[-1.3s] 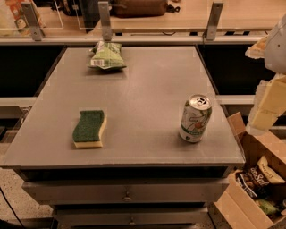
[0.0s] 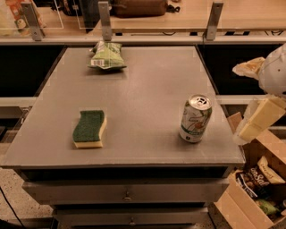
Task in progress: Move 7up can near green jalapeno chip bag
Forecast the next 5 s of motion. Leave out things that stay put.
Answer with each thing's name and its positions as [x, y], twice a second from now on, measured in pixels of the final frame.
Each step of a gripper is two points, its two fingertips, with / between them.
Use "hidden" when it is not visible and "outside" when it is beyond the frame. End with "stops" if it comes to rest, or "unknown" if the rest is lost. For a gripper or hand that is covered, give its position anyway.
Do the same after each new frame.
7up can: [196, 119] [196, 119] [194, 119] [190, 119] [188, 118] [178, 111] [163, 97] [153, 92] [150, 90] [142, 68] [139, 48]
robot gripper: [237, 141]/[233, 69] [216, 148]/[216, 83] [196, 141]/[199, 94] [179, 129]/[186, 99] [177, 126]/[184, 98] [168, 118]/[175, 92] [154, 103]/[160, 78] [145, 97]/[150, 73] [142, 95]/[147, 72] [134, 75]/[139, 50] [129, 56]/[136, 30]

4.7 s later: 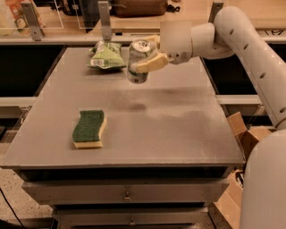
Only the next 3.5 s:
7up can: [139, 61] [138, 42] [133, 42] [123, 63] [120, 68] [120, 67] stops
robot gripper: [131, 68]/[136, 43] [128, 50]/[136, 23] [122, 50]/[130, 22] [111, 67]/[119, 46] [107, 68]/[117, 53] [107, 67]/[117, 53] stops

